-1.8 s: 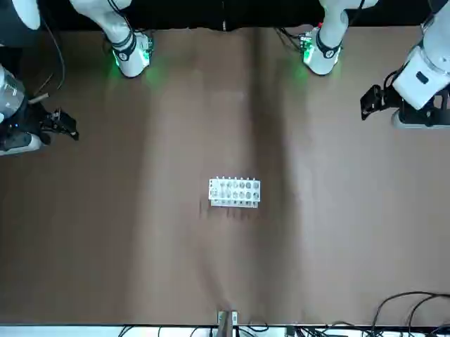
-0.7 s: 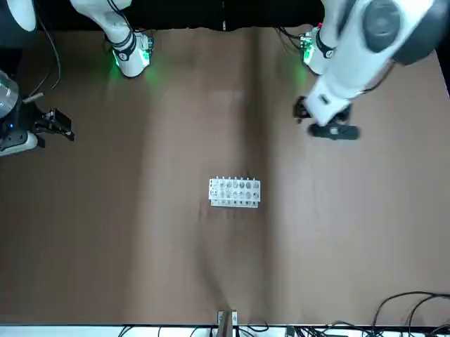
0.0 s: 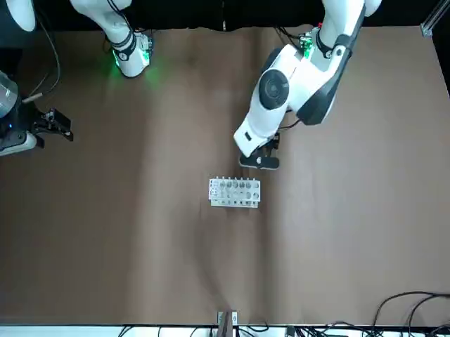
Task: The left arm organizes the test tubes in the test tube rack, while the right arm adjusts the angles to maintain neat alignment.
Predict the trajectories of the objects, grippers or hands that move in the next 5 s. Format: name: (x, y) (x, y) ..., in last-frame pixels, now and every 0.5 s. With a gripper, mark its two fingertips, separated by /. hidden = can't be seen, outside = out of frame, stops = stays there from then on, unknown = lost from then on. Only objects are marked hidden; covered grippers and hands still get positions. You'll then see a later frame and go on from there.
right gripper: (243, 156)/(245, 159) (230, 171)/(233, 173) (224, 180)/(227, 183) (220, 179)/(223, 182) (220, 180)/(223, 183) (221, 181)/(224, 183) stops

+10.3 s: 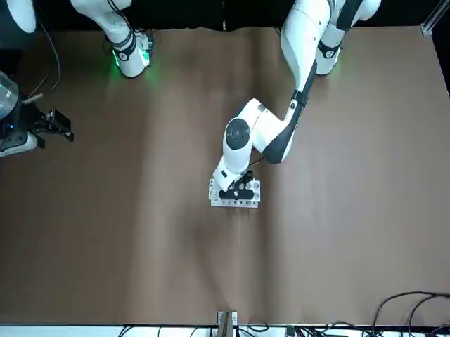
right gripper: (221, 187)/(224, 189) (221, 187)/(224, 189) (221, 187)/(224, 189) (221, 187)/(224, 189) (221, 187)/(224, 189) (221, 187)/(224, 189) (221, 186)/(224, 188) (221, 182)/(224, 185) (221, 179)/(224, 182) stops

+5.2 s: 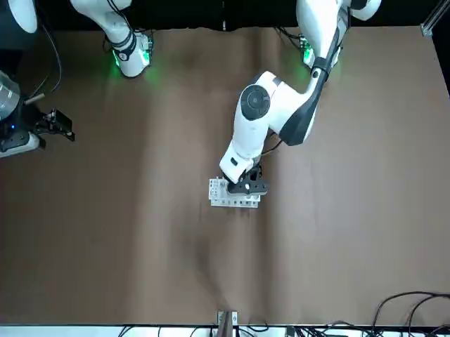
left gripper: (72, 141)/(75, 138) (72, 141)/(75, 138) (72, 141)/(75, 138) (72, 141)/(75, 138) (72, 141)/(75, 138) (72, 141)/(75, 138) (72, 141)/(75, 138) (77, 140)/(79, 137) (109, 131)/(111, 127) (144, 125)/(146, 122) (183, 140)/(187, 135)
right gripper: (224, 177)/(227, 180) (223, 177)/(225, 180) (221, 178)/(224, 181) (221, 179)/(224, 182) (220, 181)/(223, 184) (220, 183)/(223, 186) (220, 184)/(223, 187) (222, 186)/(225, 188) (261, 175)/(264, 179) (315, 153)/(317, 156) (342, 130)/(344, 133)

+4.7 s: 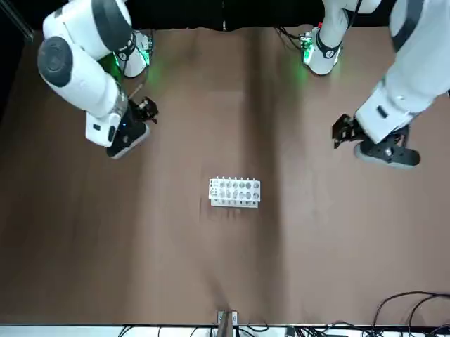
left gripper: (155, 124)/(157, 120) (197, 148)/(201, 142) (235, 173)/(238, 170) (248, 188)/(251, 184) (246, 192)/(250, 189) (240, 195)/(243, 192) (237, 195)/(241, 191) (237, 194)/(241, 191) (239, 194)/(243, 190) (217, 187)/(221, 183) (153, 190)/(157, 187)
right gripper: (333, 145)/(335, 149) (346, 123)/(348, 127) (345, 121)/(347, 124) (347, 121)/(349, 125) (347, 121)/(349, 125) (347, 121)/(349, 125) (347, 121)/(349, 125) (346, 121)/(348, 124) (346, 121)/(348, 124) (347, 120)/(349, 124) (349, 116)/(352, 119)

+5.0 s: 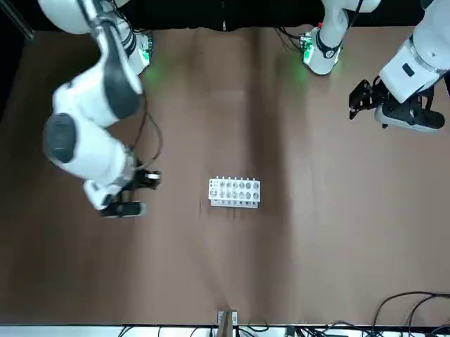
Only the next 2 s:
left gripper: (153, 190)/(157, 187) (89, 174)/(92, 170) (74, 158)/(77, 155) (72, 143)/(75, 140) (71, 133)/(74, 131)
right gripper: (349, 116)/(352, 119) (348, 112)/(350, 115) (355, 111)/(357, 114) (363, 111)/(365, 114) (368, 111)/(371, 114)

